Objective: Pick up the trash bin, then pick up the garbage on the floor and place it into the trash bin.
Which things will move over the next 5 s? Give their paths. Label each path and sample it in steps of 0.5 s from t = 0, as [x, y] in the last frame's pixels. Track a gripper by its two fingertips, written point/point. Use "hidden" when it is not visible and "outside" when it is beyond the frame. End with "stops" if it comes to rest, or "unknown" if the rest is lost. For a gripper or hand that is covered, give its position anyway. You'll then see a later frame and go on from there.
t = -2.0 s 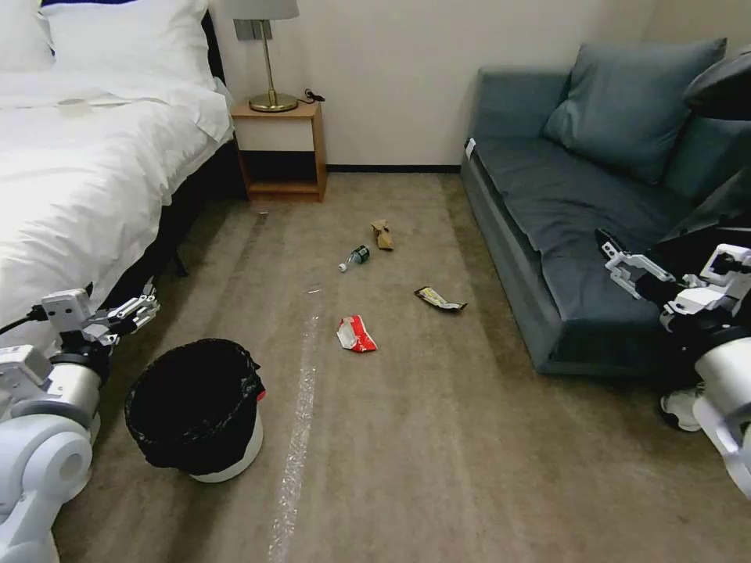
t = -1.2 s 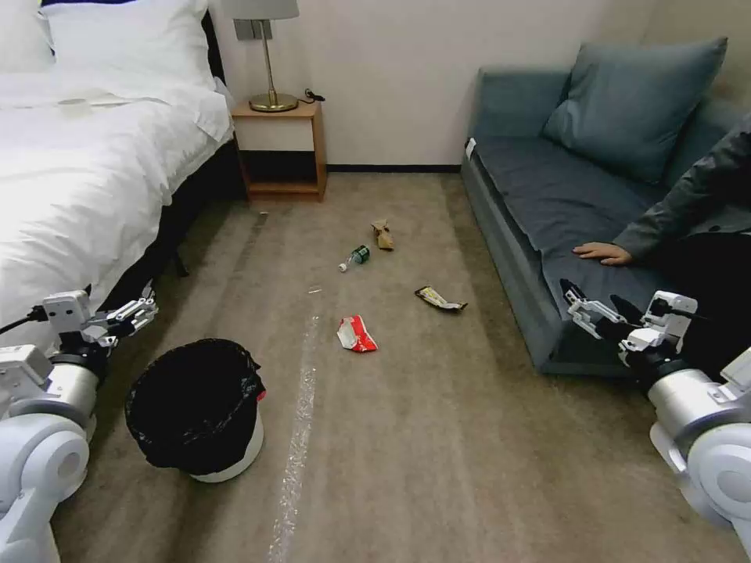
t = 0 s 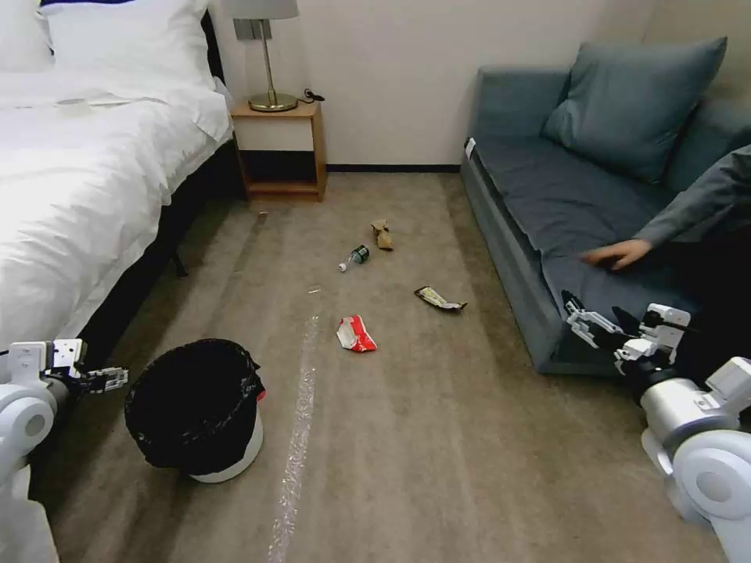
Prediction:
white trash bin with black liner: [195, 409] [195, 409] [195, 409] [195, 409] [196, 407] [191, 395] [185, 380] [167, 371] [165, 350] [173, 325] [174, 322]
robot's left gripper: [67, 377]/[128, 373] [93, 384]/[149, 382] [108, 384]/[160, 384] [131, 388]/[179, 388] [137, 389]/[168, 390] [140, 387]/[157, 388] [127, 364]/[134, 365] [115, 343]/[119, 344] [121, 316]/[124, 317] [128, 280]/[132, 281] [140, 278]/[144, 278]
robot's right gripper: [614, 309]/[565, 293] [595, 303]/[548, 291] [587, 302]/[542, 290] [591, 303]/[547, 290] [586, 305]/[544, 292] [580, 307]/[538, 293] [580, 311]/[538, 297] [575, 318]/[535, 303] [562, 335]/[525, 321] [537, 351]/[502, 341] [531, 361]/[494, 354]

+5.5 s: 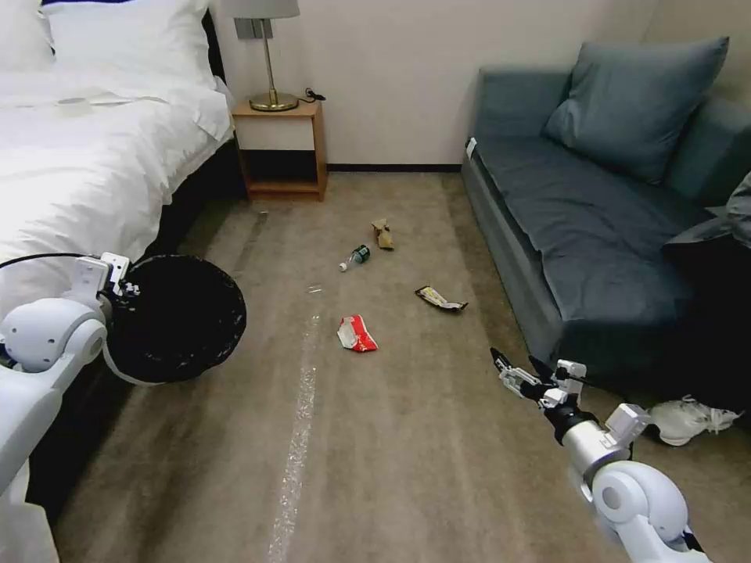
white trash bin with black liner: [175, 319] [170, 326] [167, 333] [169, 330] [171, 328] [175, 327] [174, 328] [172, 330] [168, 332] [163, 334] [165, 340]
red and white snack bag: [356, 334] [356, 334] [356, 345] [355, 360] [356, 376] [356, 399] [357, 424] [356, 446] [356, 462] stops
yellow and black snack wrapper: [439, 300] [439, 300] [441, 308] [444, 321] [448, 333] [452, 351] [458, 371] [463, 390] [466, 402] stops
small clear bottle with green label: [354, 258] [354, 258] [354, 265] [354, 274] [354, 283] [355, 297] [356, 312] [356, 325] [356, 334] stops
robot's left gripper: [127, 282]/[131, 283] [121, 288]/[125, 289] [119, 294]/[122, 295] [120, 292]/[124, 293] [126, 288]/[130, 289] [129, 288]/[133, 288] [129, 290]/[132, 290] [128, 291]/[132, 291] [122, 291]/[126, 292] [113, 295]/[117, 296] [115, 301]/[119, 302]
robot's right gripper: [530, 359]/[493, 351] [530, 361]/[493, 354] [527, 362]/[490, 356] [525, 361]/[488, 354] [524, 361]/[488, 354] [525, 361]/[489, 354] [523, 362]/[487, 356] [521, 363]/[486, 356] [516, 362]/[480, 357] [497, 370]/[460, 372] [442, 396]/[408, 405]

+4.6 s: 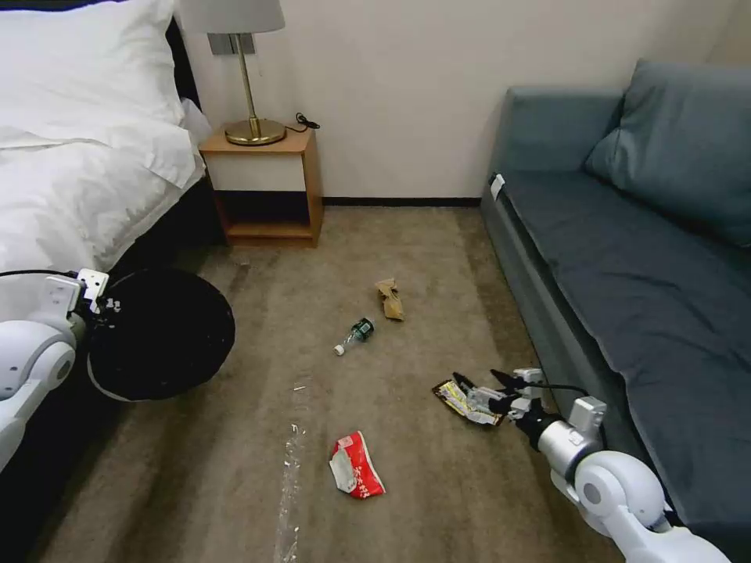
white trash bin with black liner: [162, 334] [168, 341] [183, 346] [193, 351] [198, 351] [201, 352] [205, 354] [214, 353] [227, 354] [239, 352] [243, 351]
red and white snack bag: [356, 466] [356, 466] [356, 466] [356, 466] [355, 465] [352, 465] [347, 458] [345, 415] [323, 352] [262, 330] [218, 347]
robot's left gripper: [111, 297]/[115, 298] [117, 302]/[121, 303] [131, 308]/[135, 309] [147, 314]/[151, 315] [150, 311]/[153, 312] [155, 313]/[158, 314] [156, 315]/[159, 316] [164, 316]/[167, 317] [187, 319]/[190, 320] [197, 318]/[200, 319] [198, 318]/[201, 318]
robot's right gripper: [489, 374]/[453, 378] [431, 396]/[398, 405] [373, 439]/[341, 453] [350, 443]/[319, 459] [362, 454]/[330, 470] [350, 458]/[329, 469] [339, 459]/[335, 462] [344, 429]/[343, 429] [330, 338]/[330, 338] [252, 306]/[252, 306] [216, 330]/[209, 332]

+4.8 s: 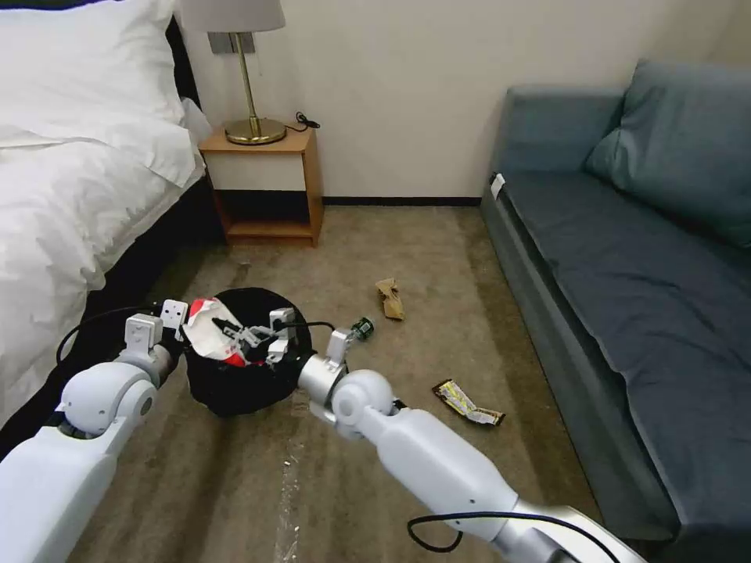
white trash bin with black liner: [248, 351] [237, 352] [230, 350] [232, 350] [222, 358] [238, 359] [244, 363] [241, 365] [243, 363] [248, 362] [253, 362]
red and white snack bag: [217, 332] [219, 369] [228, 358] [229, 357] [212, 366] [233, 366] [238, 370] [236, 371] [238, 369] [242, 369] [248, 369]
robot's left gripper: [201, 318]/[204, 319] [191, 317]/[194, 317] [182, 315]/[186, 316] [186, 313]/[189, 313] [185, 322]/[189, 322] [198, 324]/[201, 324] [203, 328]/[206, 329] [201, 330]/[204, 331] [202, 328]/[205, 329] [207, 328]/[210, 329] [209, 326]/[212, 326]
robot's right gripper: [216, 324]/[216, 324] [227, 334]/[208, 339] [296, 320]/[263, 331] [392, 336]/[362, 348] [452, 373]/[422, 383] [469, 395]/[438, 405] [469, 399]/[439, 409] [467, 401]/[437, 411] [467, 406]/[440, 413] [458, 408]/[447, 411] [449, 410]/[448, 410]

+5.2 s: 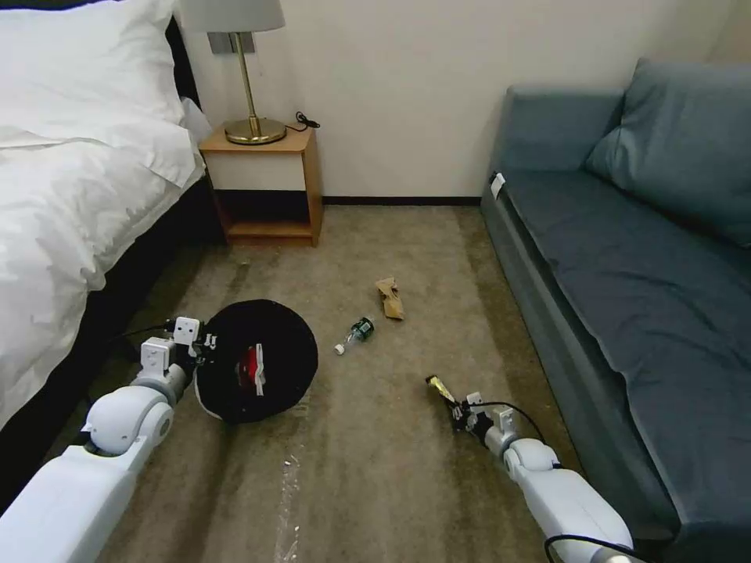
white trash bin with black liner: [256, 361] [270, 358] [266, 352] [268, 352] [266, 352] [258, 349] [243, 342] [229, 337] stops
red and white snack bag: [251, 368] [265, 365] [263, 359] [261, 359] [259, 358] [252, 353] [241, 346] [226, 341] stops
yellow and black snack wrapper: [452, 401] [404, 351] [279, 317] [258, 338] [257, 361] [254, 364] [240, 359] [226, 355] stops
small clear bottle with green label: [356, 335] [356, 335] [356, 335] [356, 335] [356, 335] [356, 335] [356, 335] [356, 335] [356, 335] [355, 346] [354, 362]
robot's left gripper: [215, 326]/[218, 327] [228, 324]/[231, 325] [229, 320]/[232, 320] [228, 321]/[231, 321] [224, 321]/[227, 321] [213, 320]/[216, 320] [195, 311]/[199, 312] [180, 303]/[183, 303] stops
robot's right gripper: [446, 397]/[446, 397] [397, 351]/[397, 352] [279, 323]/[279, 323] [251, 350]/[251, 350] [262, 342]/[241, 353] [306, 317]/[268, 335] [400, 312]/[364, 320] [458, 327]/[424, 328] [464, 340]/[431, 342] [459, 347]/[425, 349] [458, 346]/[425, 349]

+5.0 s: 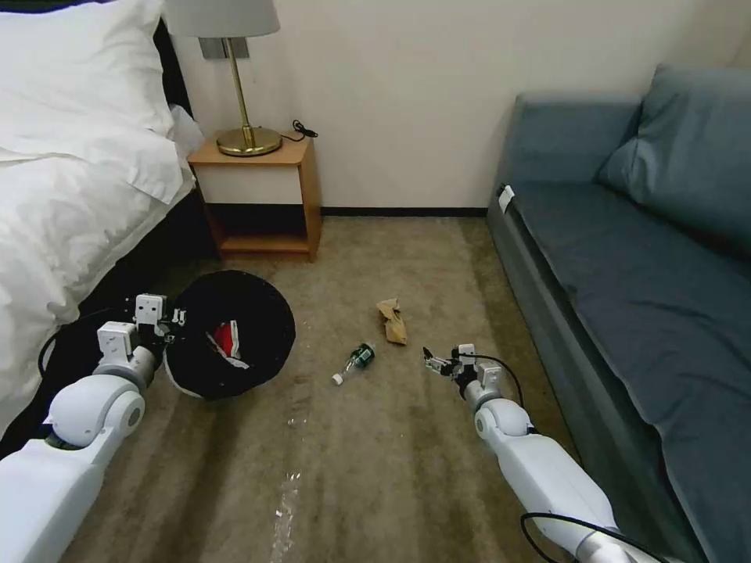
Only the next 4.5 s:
white trash bin with black liner: [229, 335] [224, 337] [225, 339] [224, 343] [223, 346] [224, 351] [227, 360] [221, 365] [211, 373] [208, 378]
red and white snack bag: [227, 340] [219, 342] [222, 344] [221, 347] [219, 351] [221, 355] [224, 363] [218, 368] [208, 374] [206, 380]
yellow and black snack wrapper: [227, 354] [219, 355] [223, 358] [221, 362] [220, 365] [221, 370] [224, 378] [218, 383] [208, 390] [206, 396]
small clear bottle with green label: [354, 362] [353, 384] [352, 406] [352, 434] [350, 452] [350, 457] stops
robot's left gripper: [181, 300]/[184, 300] [177, 301]/[180, 302] [176, 305]/[179, 305] [178, 308]/[181, 308] [176, 311]/[179, 311] [173, 314]/[177, 314] [177, 329]/[181, 329] [171, 334]/[174, 334] [160, 339]/[163, 340] [157, 346]/[160, 346]
robot's right gripper: [458, 346]/[425, 349] [455, 346]/[422, 348] [455, 349]/[421, 351] [451, 352]/[417, 355] [445, 352]/[411, 356] [406, 387]/[372, 400] [390, 419]/[369, 455] [359, 433]/[350, 479] [331, 444]/[325, 489] [348, 442]/[342, 485]

